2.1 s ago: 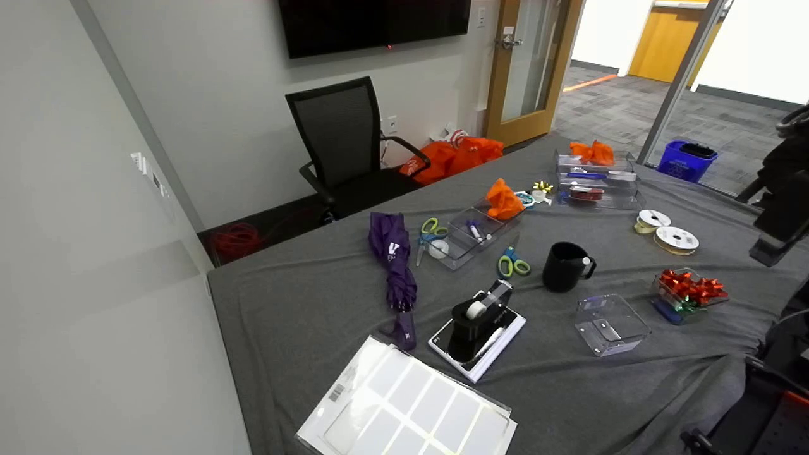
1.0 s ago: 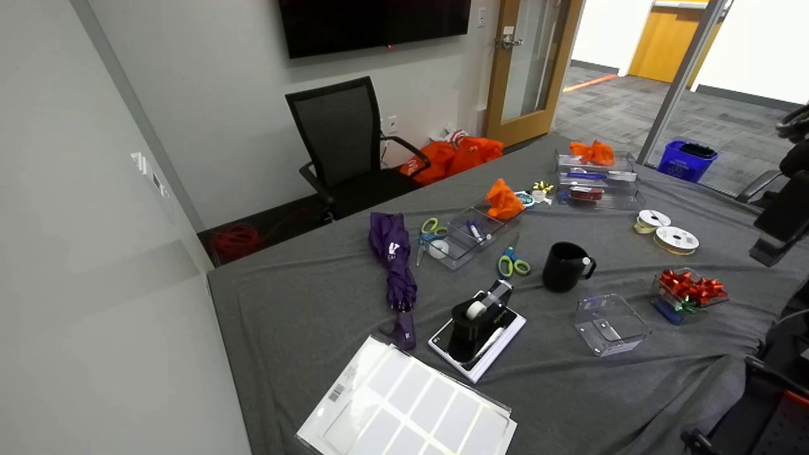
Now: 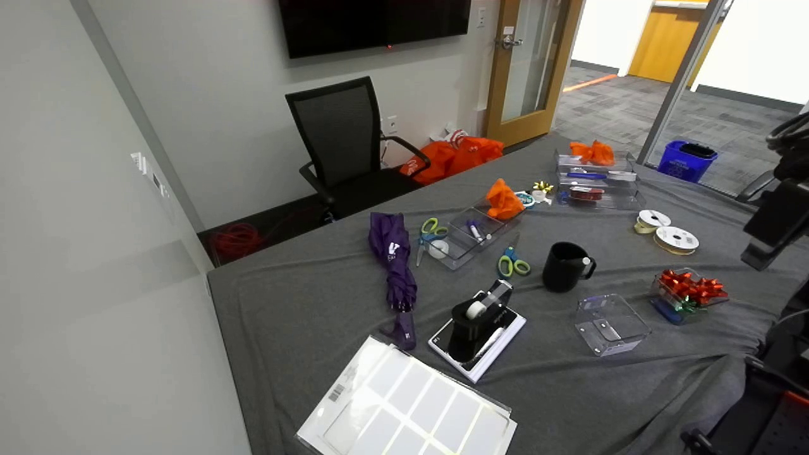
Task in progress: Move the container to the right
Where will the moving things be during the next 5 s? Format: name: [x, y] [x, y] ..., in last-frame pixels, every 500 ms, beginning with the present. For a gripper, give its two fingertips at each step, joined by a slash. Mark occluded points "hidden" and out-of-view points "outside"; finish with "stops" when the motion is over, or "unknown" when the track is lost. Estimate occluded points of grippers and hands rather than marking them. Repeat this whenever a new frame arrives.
gripper: outside/[754, 256] [776, 238]/[724, 256] [767, 232]/[717, 246] [725, 237]/[684, 239] [677, 258]/[637, 260] [667, 273]/[627, 279] [657, 278]/[620, 286] [655, 278]/[618, 287] [652, 293]/[615, 304] [640, 311]/[606, 321] [624, 320]/[606, 325]

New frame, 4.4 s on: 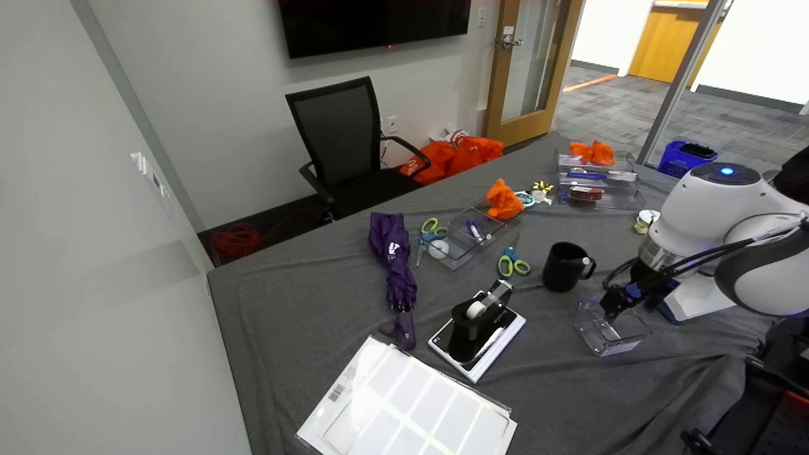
small clear plastic container: [613, 325] [612, 326] [612, 325] [613, 313] [617, 299] [649, 265] [668, 216] [662, 199] [658, 195] [644, 196] [635, 206]
gripper: [643, 308]/[608, 318] [627, 319]/[605, 325] [612, 322]/[609, 323] [611, 319]/[610, 319] [615, 296]/[614, 297] [646, 265]/[645, 265] [668, 223]/[666, 223] [662, 206]/[661, 206] [661, 205]/[660, 205] [651, 201]/[649, 201] [629, 225]/[628, 225]

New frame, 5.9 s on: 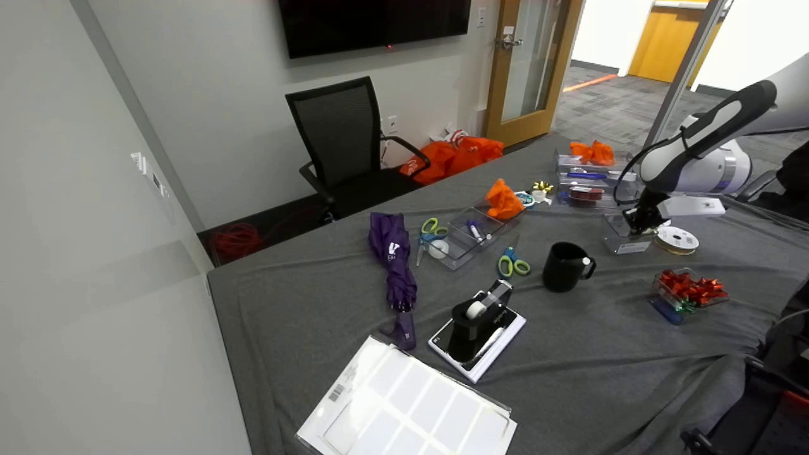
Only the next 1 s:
gripper: [635, 237]/[633, 237] [644, 236]/[630, 237] [655, 231]/[626, 233]

